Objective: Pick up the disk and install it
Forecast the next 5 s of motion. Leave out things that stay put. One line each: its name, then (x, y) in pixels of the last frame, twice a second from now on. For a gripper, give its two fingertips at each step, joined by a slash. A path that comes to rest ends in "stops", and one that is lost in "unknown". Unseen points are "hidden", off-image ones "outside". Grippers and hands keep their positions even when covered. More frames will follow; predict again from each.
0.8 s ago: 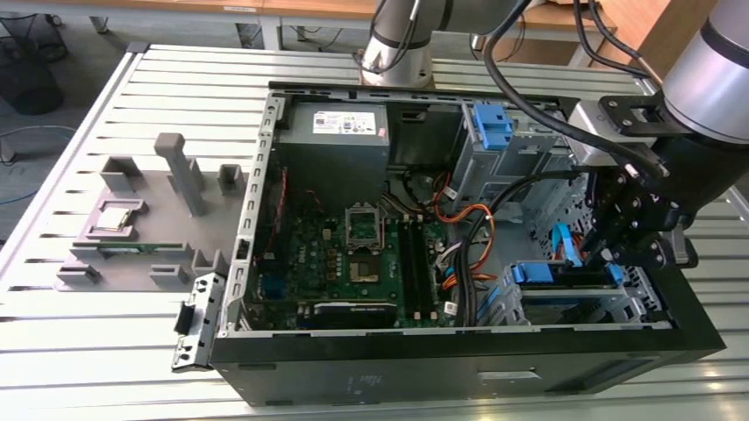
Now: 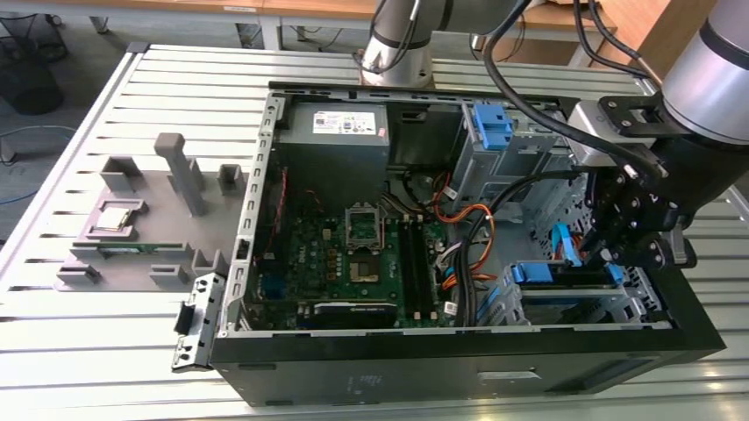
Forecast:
gripper: (582, 260)/(582, 249) (585, 262)/(583, 247) (590, 257)/(586, 241) (594, 252)/(588, 237) stops

